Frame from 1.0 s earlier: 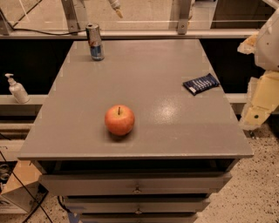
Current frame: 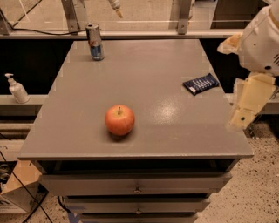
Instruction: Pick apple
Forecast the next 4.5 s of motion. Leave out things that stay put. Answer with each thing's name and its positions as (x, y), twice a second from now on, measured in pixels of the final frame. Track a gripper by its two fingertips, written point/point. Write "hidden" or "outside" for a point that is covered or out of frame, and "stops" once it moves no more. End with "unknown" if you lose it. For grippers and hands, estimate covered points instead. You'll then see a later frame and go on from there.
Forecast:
red apple: (119, 120) (119, 120) (119, 120) (119, 120) (119, 120) (119, 120) (119, 120) (120, 120) (122, 118) (136, 91)
robot gripper: (231, 128)/(219, 50) (215, 132)/(199, 52) (196, 130)/(185, 53) (166, 126)/(158, 60) (143, 128)/(133, 70) (127, 133)/(115, 80) (121, 138)/(109, 90) (117, 139)/(107, 101) (114, 133)/(109, 109) (129, 107)/(123, 82)

